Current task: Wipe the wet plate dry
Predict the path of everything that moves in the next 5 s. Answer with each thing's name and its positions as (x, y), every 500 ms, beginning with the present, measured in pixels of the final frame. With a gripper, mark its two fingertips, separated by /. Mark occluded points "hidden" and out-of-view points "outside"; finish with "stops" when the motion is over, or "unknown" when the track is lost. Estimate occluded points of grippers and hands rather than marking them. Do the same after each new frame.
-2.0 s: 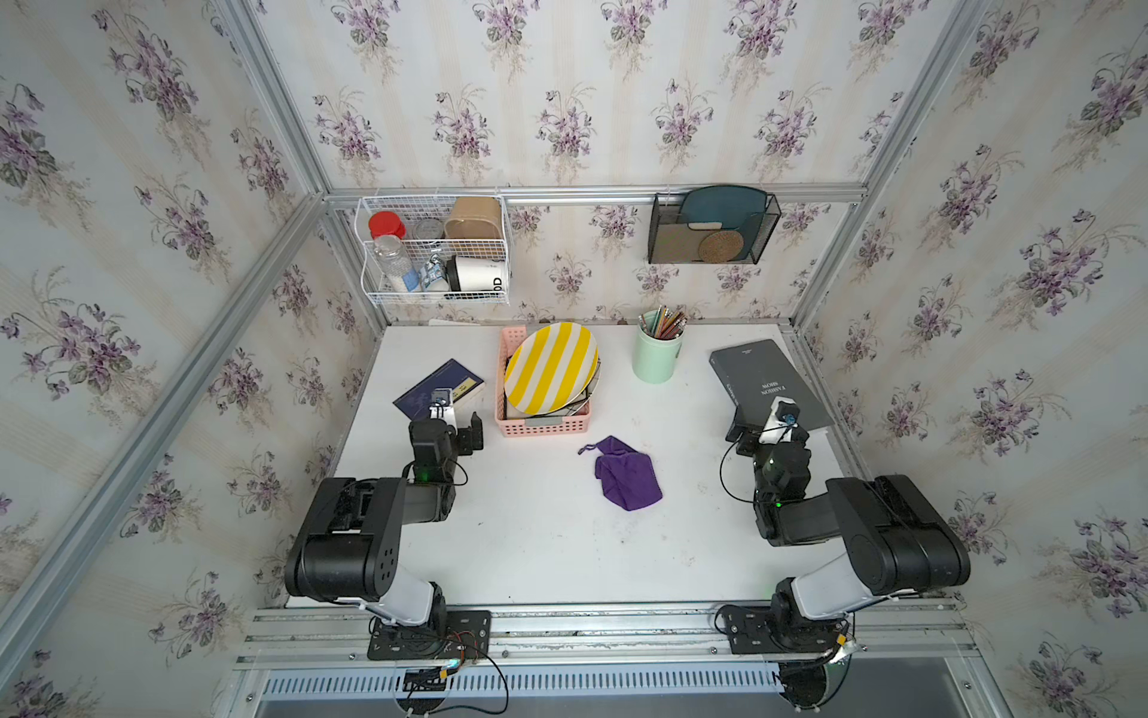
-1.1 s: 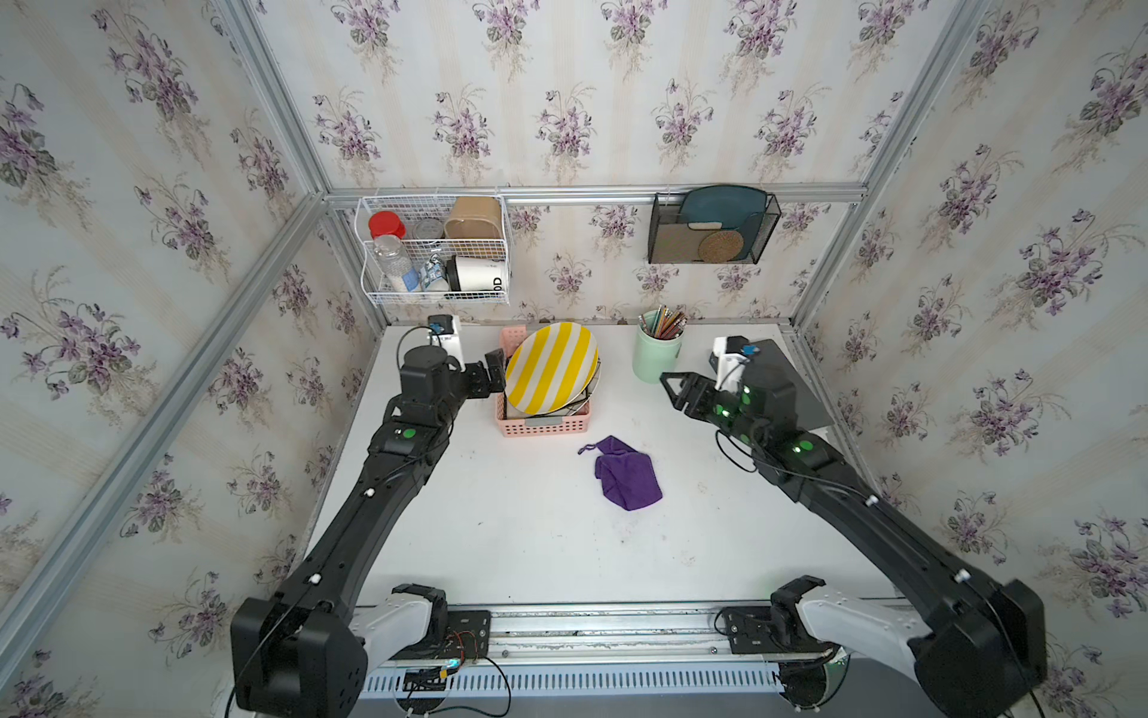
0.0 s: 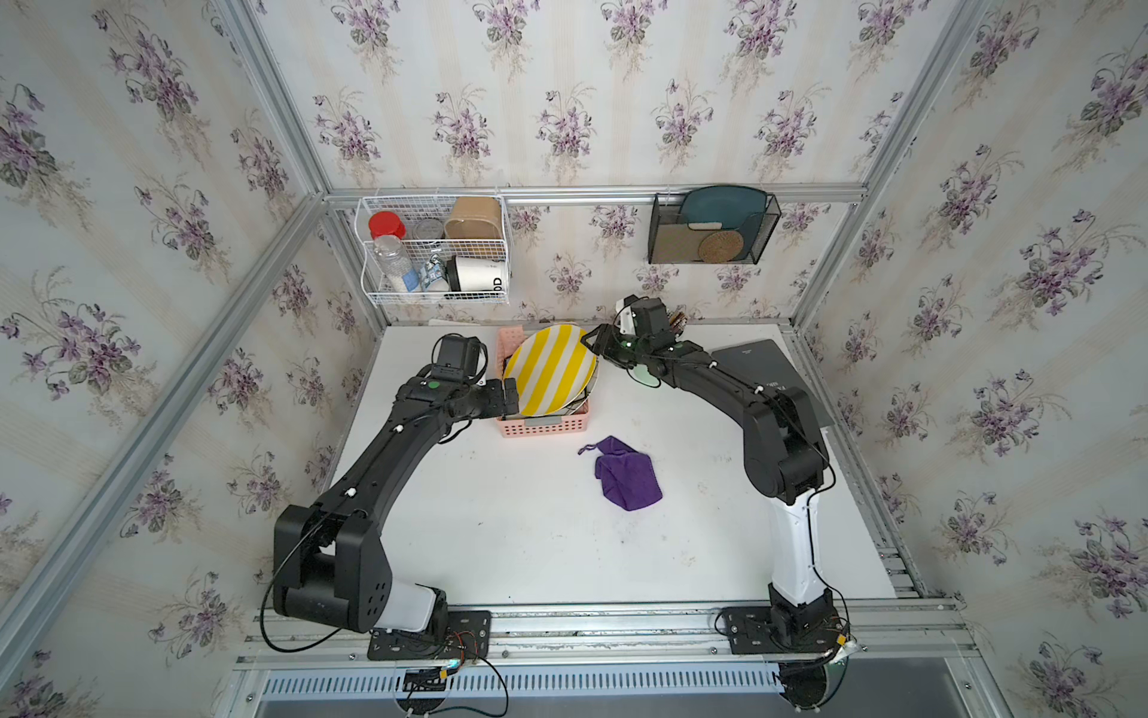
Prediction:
yellow and white striped round plate: (551, 368) (549, 369) (549, 359) (561, 341) (622, 305) (682, 269) (656, 282) (607, 308) (587, 330) (597, 331) (574, 348)
purple cloth: (624, 472) (624, 472) (624, 472) (624, 472) (625, 474) (626, 475) (616, 440) (602, 396) (605, 390) (604, 394) (562, 388)
robot's left gripper: (474, 405)/(517, 398) (475, 414)/(518, 405) (478, 416)/(520, 406) (479, 426)/(522, 416) (531, 440)/(567, 441) (619, 448)/(648, 462) (624, 448)/(624, 448) (595, 341)/(599, 342) (523, 331)/(527, 331) (570, 343)/(574, 343) (516, 335)/(520, 335)
robot's right gripper: (582, 340)/(597, 348) (584, 347)/(600, 355) (578, 359)/(586, 363) (586, 333)/(588, 334) (640, 276)/(642, 277) (730, 280)/(733, 282) (715, 288)/(717, 290) (645, 321)/(646, 322) (637, 349)/(638, 350) (648, 333)/(650, 334) (618, 354)/(620, 355)

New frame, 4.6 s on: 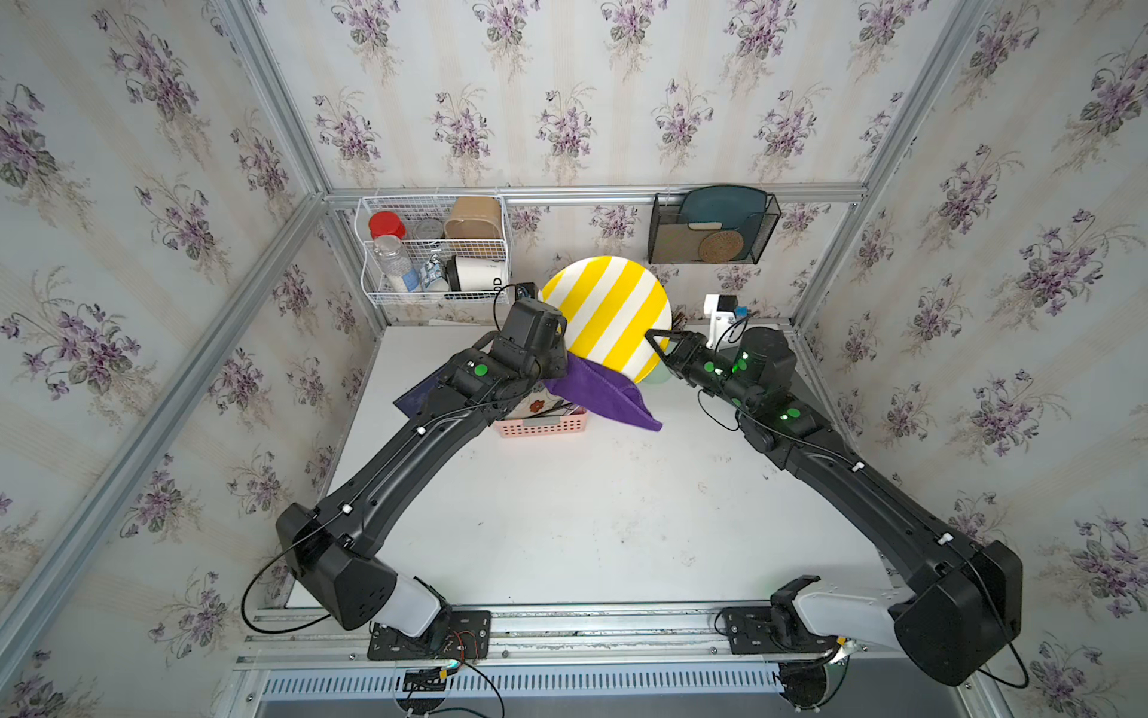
yellow and white striped round plate: (603, 325) (567, 354) (594, 334) (600, 317) (607, 300) (613, 284) (613, 267) (614, 249) (631, 213) (649, 176) (637, 212)
purple cloth: (599, 390) (553, 388) (594, 375) (593, 369) (593, 363) (592, 357) hidden hidden hidden hidden hidden
robot's left gripper: (548, 349)/(551, 348) (527, 330)/(531, 330) (567, 322)/(570, 322) (551, 334)/(554, 334) (563, 323)/(566, 323) (568, 301)/(571, 300) (547, 247)/(548, 244) (574, 185)/(572, 182) (623, 190)/(621, 187) (653, 171)/(650, 168) (616, 164)/(613, 161)
robot's right gripper: (645, 333)/(647, 335) (611, 354)/(613, 355) (639, 334)/(641, 335) (656, 321)/(657, 322) (632, 330)/(633, 331) (666, 290)/(667, 291) (715, 258)/(713, 259) (677, 269)/(675, 270) (723, 201)/(720, 202) (686, 215)/(683, 215) (704, 242)/(701, 242)

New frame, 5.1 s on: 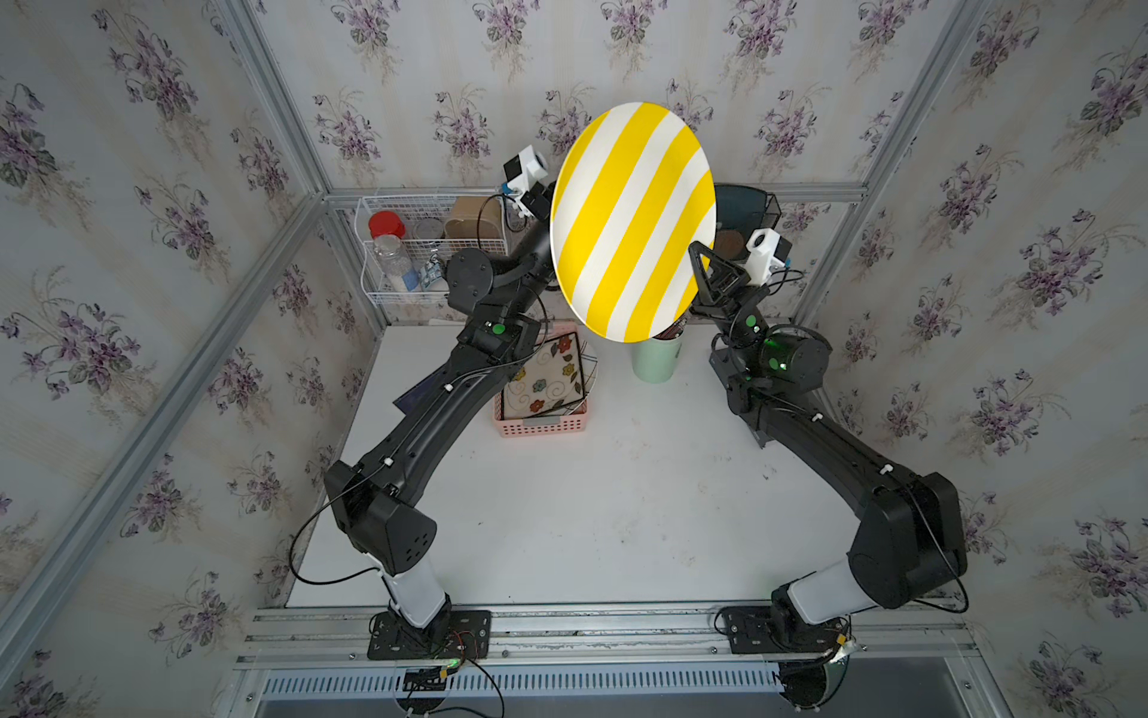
yellow and white striped round plate: (633, 223) (692, 169) (626, 247) (574, 313) (580, 329) (574, 321) (592, 337) (581, 361) (655, 249) (603, 255) (646, 206)
purple cloth: hidden (639, 248) (583, 311) (547, 366) (583, 383) (594, 359) (597, 391) (585, 388) (527, 282) hidden hidden
robot's left gripper: (620, 160)/(617, 157) (626, 189)/(624, 186) (565, 225)/(567, 224) (499, 304)/(503, 303) (573, 326)/(577, 326) (596, 308)/(599, 308) (592, 338)/(595, 338) (577, 325)/(580, 325) (534, 241)/(533, 238) (586, 186)/(583, 183) (603, 176)/(600, 173)
robot's right gripper: (691, 246)/(688, 246) (743, 202)/(740, 202) (698, 260)/(697, 262) (607, 326)/(608, 327) (646, 300)/(647, 301) (628, 304)/(629, 305) (643, 323)/(644, 324) (636, 333)/(638, 334) (722, 266)/(721, 267) (665, 265)/(663, 266) (705, 231)/(703, 232)

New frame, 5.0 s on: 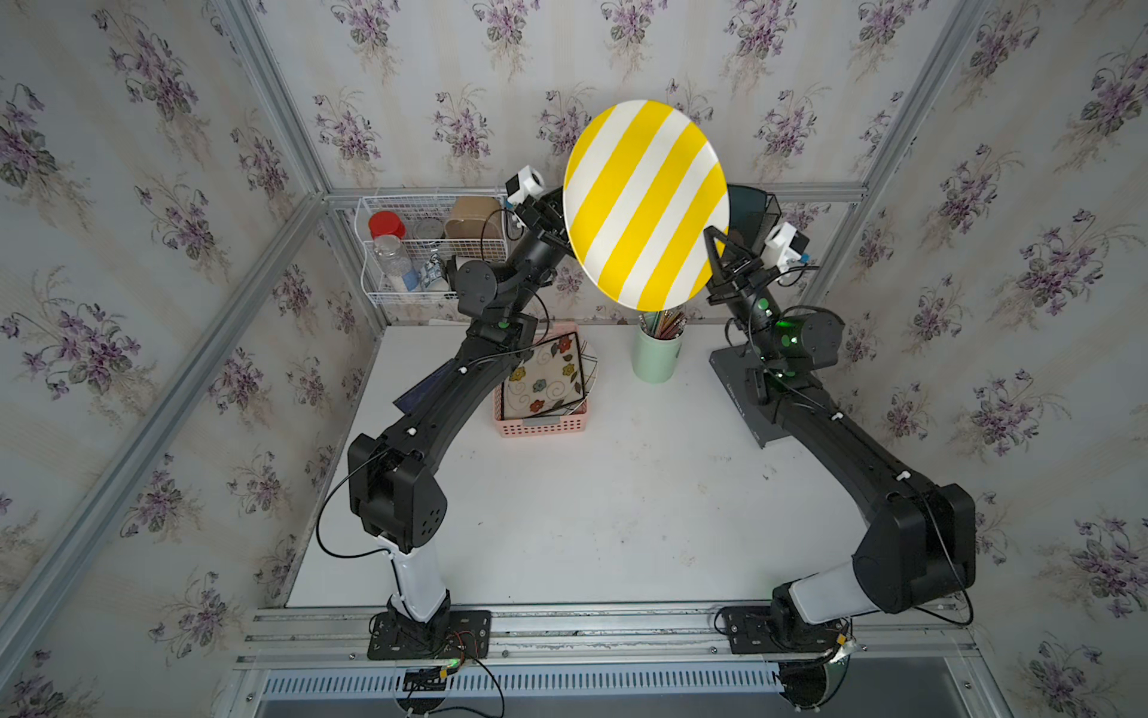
yellow and white striped round plate: (646, 206) (683, 140) (672, 269) (660, 398) (653, 477) stops
purple cloth: hidden (640, 269) (593, 298) (547, 326) (508, 363) (481, 415) (487, 426) (493, 415) (509, 392) (538, 386) (572, 382)
square floral plate: (543, 375) (543, 375) (543, 375) (543, 375) (543, 375) (543, 375) (543, 374) (543, 367) (543, 356) (554, 334) (571, 328)
robot's left gripper: (603, 176)/(600, 173) (621, 221)/(618, 219) (536, 267)/(538, 266) (525, 297)/(528, 297) (505, 319)/(509, 318) (470, 370)/(474, 370) (478, 374)/(481, 373) (481, 374)/(484, 374) (501, 334)/(504, 334) (568, 338)/(571, 338) (523, 348)/(526, 347)
robot's right gripper: (705, 231)/(703, 232) (746, 174)/(744, 175) (730, 355)/(730, 357) (709, 448)/(711, 450) (699, 450)/(728, 473) (612, 365)/(626, 368) (572, 368)/(590, 371) (563, 370)/(564, 371) (576, 343)/(579, 345) (588, 313)/(590, 316) (594, 345)/(597, 349)

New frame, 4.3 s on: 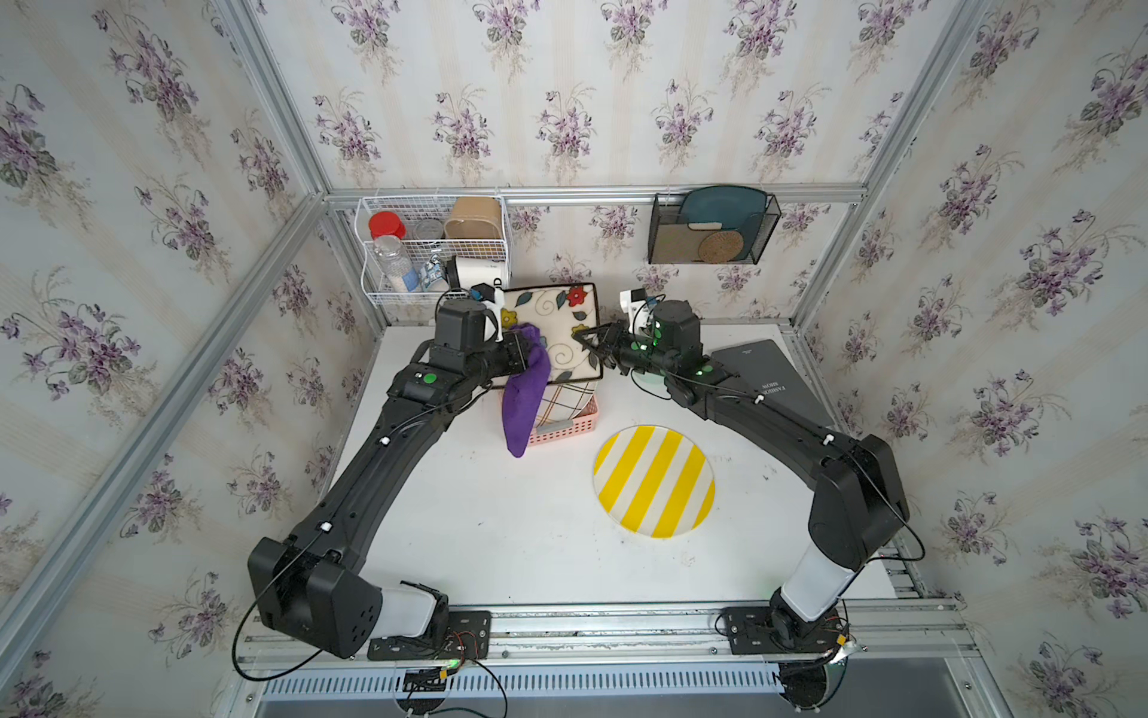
purple cloth: (524, 388) (558, 384) (593, 379) (628, 375) (581, 362) (591, 362) (551, 336) (572, 332) hidden (596, 176) (647, 228)
square floral plate: (547, 336) (564, 330) (582, 325) (599, 320) (583, 345) (575, 347) (599, 300) (692, 210) (638, 222) (641, 203) (679, 162)
robot's left gripper: (529, 345)/(532, 345) (513, 329)/(517, 329) (582, 338)/(585, 337) (616, 336)/(619, 336) (568, 312)/(571, 312) (610, 310)/(612, 311) (548, 319)/(551, 319) (561, 286)/(562, 285) (576, 177)/(574, 176) (625, 177)/(623, 175) (630, 157)/(627, 155)
robot's right gripper: (575, 333)/(577, 335) (584, 323)/(586, 326) (605, 333)/(607, 337) (624, 321)/(626, 325) (596, 347)/(597, 350) (600, 344)/(602, 347) (631, 302)/(633, 304) (727, 235)/(726, 237) (682, 247)/(679, 249) (699, 207)/(696, 207) (683, 207)/(679, 207)

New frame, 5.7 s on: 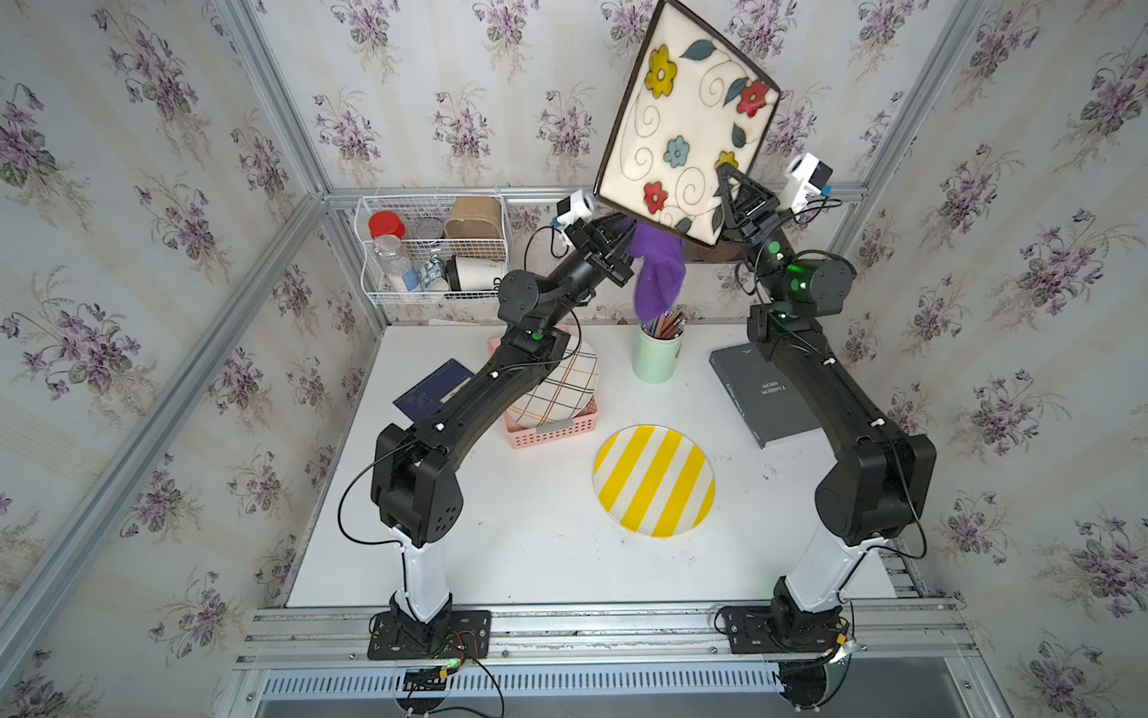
purple cloth: (658, 267) (605, 275) (588, 314) (576, 309) (558, 312) (570, 325) (571, 312) (540, 221) hidden hidden (678, 257)
square floral plate: (685, 124) (687, 206) (617, 260) (601, 264) (561, 311) (589, 302) (621, 281) (650, 230) (618, 231) (634, 187) (682, 144)
robot's left gripper: (651, 207)/(649, 205) (610, 228)/(612, 226) (603, 279)/(606, 280) (564, 281)/(568, 281) (562, 264)/(565, 264) (553, 275)/(557, 274) (538, 268)/(541, 267) (546, 182)/(546, 180) (596, 164)/(595, 161) (622, 157)/(620, 154) (642, 197)/(640, 194)
robot's right gripper: (723, 167)/(719, 168) (719, 228)/(718, 231) (650, 266)/(652, 269) (633, 269)/(635, 272) (597, 308)/(600, 309) (634, 292)/(636, 294) (689, 276)/(690, 279) (692, 248)/(689, 250) (654, 242)/(651, 242) (689, 212)/(685, 213) (743, 185)/(740, 185)

